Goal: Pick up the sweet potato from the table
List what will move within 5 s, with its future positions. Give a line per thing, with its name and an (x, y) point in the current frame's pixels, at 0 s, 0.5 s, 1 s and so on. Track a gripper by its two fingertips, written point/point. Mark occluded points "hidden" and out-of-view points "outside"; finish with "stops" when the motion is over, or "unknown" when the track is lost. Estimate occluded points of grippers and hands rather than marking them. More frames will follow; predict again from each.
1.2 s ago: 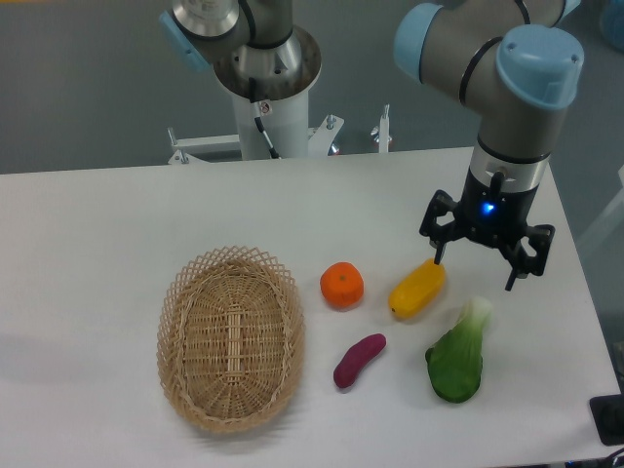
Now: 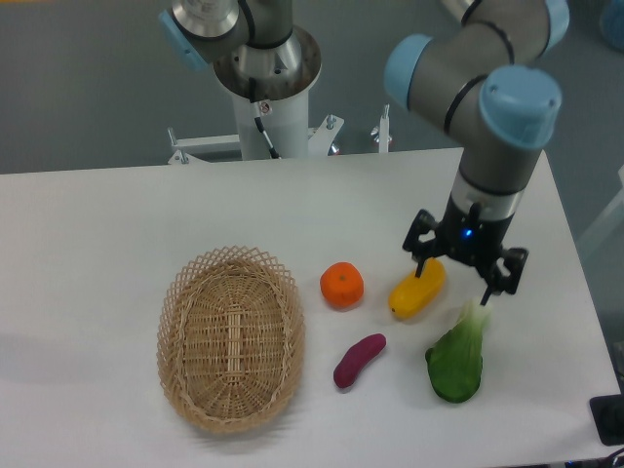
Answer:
purple sweet potato: (359, 360) (359, 360) (359, 360) (359, 361) (359, 363) (360, 365) (400, 354) (440, 343) (503, 266) (528, 222) (527, 222)
gripper: (485, 293)/(425, 269) (444, 335)/(391, 309) (405, 360)/(357, 332) (378, 362)/(333, 335) (378, 367)/(333, 341) (371, 363)/(357, 356) (377, 366)/(365, 359) (450, 344)/(435, 337) (511, 269)/(495, 262) (540, 222)/(525, 214) (537, 224)/(522, 216)

